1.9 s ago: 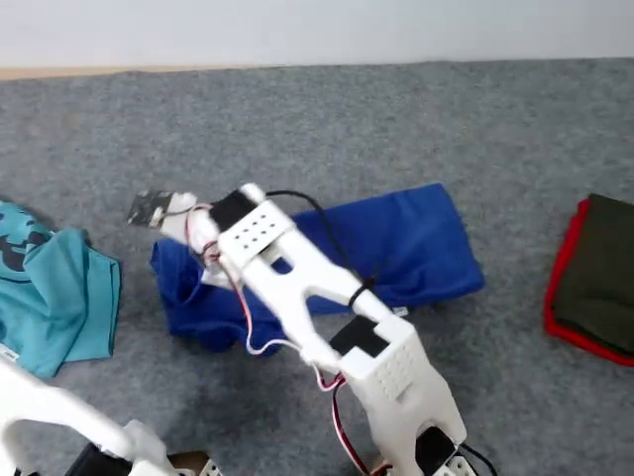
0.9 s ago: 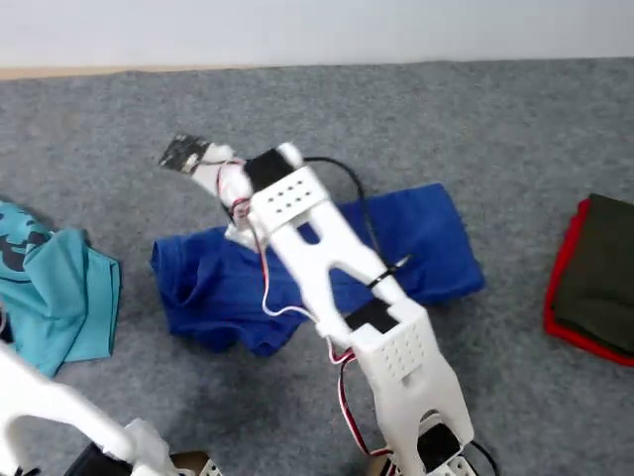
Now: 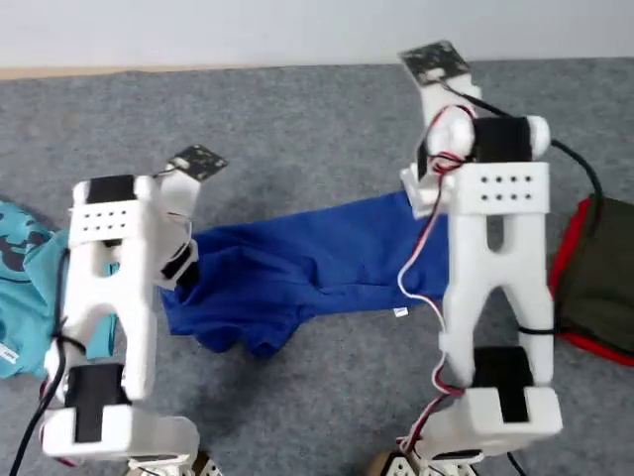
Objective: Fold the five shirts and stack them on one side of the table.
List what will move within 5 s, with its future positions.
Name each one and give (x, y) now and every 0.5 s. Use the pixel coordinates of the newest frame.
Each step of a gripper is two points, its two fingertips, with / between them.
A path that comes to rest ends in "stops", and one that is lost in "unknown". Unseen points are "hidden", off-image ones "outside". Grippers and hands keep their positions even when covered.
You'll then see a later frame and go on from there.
left gripper: (190, 288)/(182, 283) (195, 293)/(187, 288) (158, 312)/(151, 306) (192, 297)/(184, 291) (193, 301)/(185, 295) (183, 314)/(175, 308) (185, 308)/(177, 302) (203, 292)/(195, 286) (216, 287)/(208, 281) (241, 330)/(232, 324) (260, 361)/(246, 352)
right gripper: (434, 220)/(443, 217) (452, 242)/(461, 239) (452, 242)/(461, 239) (443, 244)/(452, 241) stops

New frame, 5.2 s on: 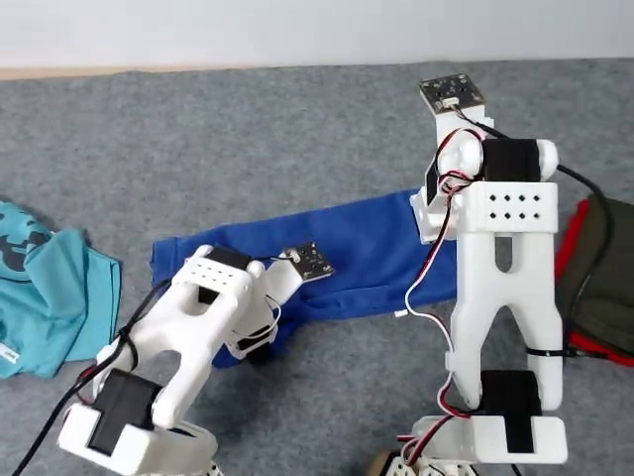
left gripper: (263, 362)/(248, 351) (263, 338)/(250, 329) (263, 314)/(253, 308) (263, 292)/(254, 287) (260, 282)/(245, 274) (254, 282)/(241, 275) (249, 280)/(240, 274) (245, 274)/(236, 268) (239, 259)/(230, 253) (232, 239)/(221, 232) (230, 263)/(220, 257)
right gripper: (442, 243)/(451, 240) (442, 243)/(451, 240) (442, 243)/(451, 240) (442, 243)/(451, 240) (442, 243)/(451, 240) (442, 243)/(451, 240) (430, 247)/(439, 244) (410, 255)/(419, 251) (404, 258)/(412, 254) (406, 257)/(415, 253) (429, 255)/(438, 251)

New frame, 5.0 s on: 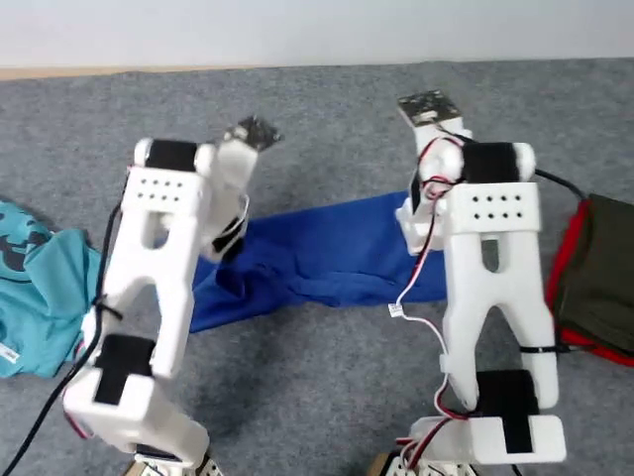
left gripper: (230, 263)/(220, 257) (212, 265)/(203, 259) (197, 260)/(188, 255) (148, 259)/(139, 255) (79, 280)/(70, 278) (63, 304)/(54, 302) (48, 328)/(39, 326) (43, 337)/(34, 336) (49, 334)/(40, 333) stops
right gripper: (429, 255)/(438, 251) (436, 254)/(445, 250) (440, 253)/(449, 250) (416, 258)/(425, 255) (373, 265)/(382, 262) (357, 267)/(366, 263) (340, 268)/(349, 264) (368, 260)/(380, 256) (399, 253)/(425, 248) (404, 250)/(439, 246) (405, 252)/(422, 249)

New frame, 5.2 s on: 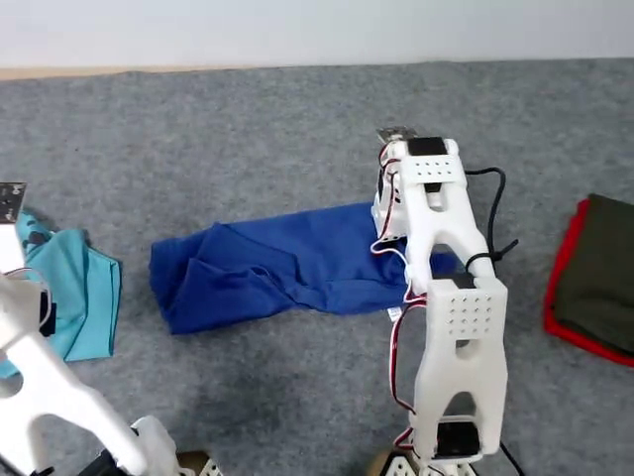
blue shirt: (309, 263) (356, 259) (370, 258) (336, 261) (301, 265) (300, 266) (299, 268) (297, 270) (294, 281) stops
left gripper: (51, 333)/(42, 332) (51, 333)/(42, 332) (55, 333)/(47, 332) (68, 331)/(59, 330) (80, 329)/(71, 328) (80, 329)/(71, 328) (52, 333)/(45, 332) (4, 339)/(0, 338) outside outside outside
right gripper: (405, 253)/(416, 251) (455, 252)/(465, 252) (447, 254)/(456, 254) (351, 261)/(359, 257) (255, 267)/(262, 261) (237, 253)/(249, 241) (247, 259)/(258, 248) (274, 278)/(282, 272) (268, 261)/(276, 255) (258, 330)/(265, 324) (300, 322)/(307, 316)

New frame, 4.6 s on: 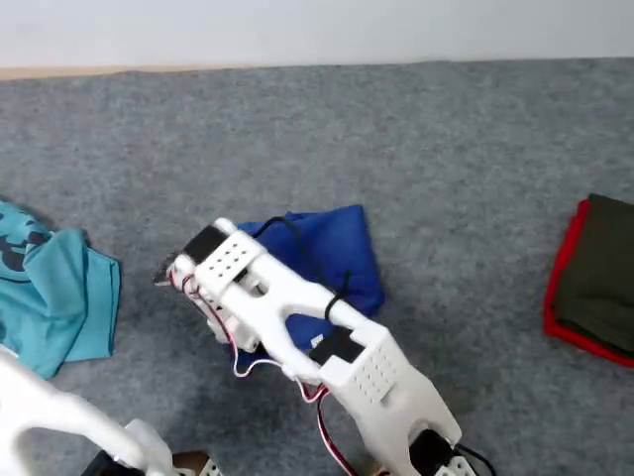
right gripper: (256, 348)/(263, 342) (316, 312)/(323, 307) (345, 306)/(353, 301) (358, 313)/(367, 309) (369, 316)/(378, 312) (338, 254)/(346, 248) (249, 266)/(262, 253) (245, 264)/(256, 254) (241, 262)/(249, 254) (238, 259)/(245, 252) (238, 250)/(246, 244)

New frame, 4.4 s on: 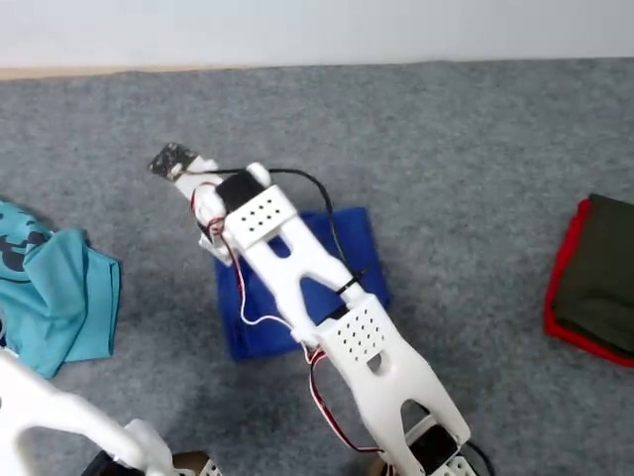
blue shirt: (299, 282) (301, 276) (303, 270) (304, 265) (304, 264) (303, 265) (302, 266) (302, 266) (302, 266) (302, 266) (307, 267)
left gripper: (3, 346)/(0, 346) (3, 346)/(0, 346) (4, 346)/(0, 346) (4, 346)/(0, 346) (4, 346)/(0, 346) (4, 346)/(0, 346) (9, 349)/(2, 350) (13, 351)/(5, 352) stops
right gripper: (238, 261)/(245, 255) (238, 253)/(245, 246) (238, 245)/(246, 237) (239, 246)/(248, 238) (247, 285)/(255, 278) (229, 308)/(237, 302) (255, 272)/(263, 266) (302, 265)/(314, 258) (314, 265)/(339, 254) (321, 269)/(345, 258) (331, 270)/(342, 266)

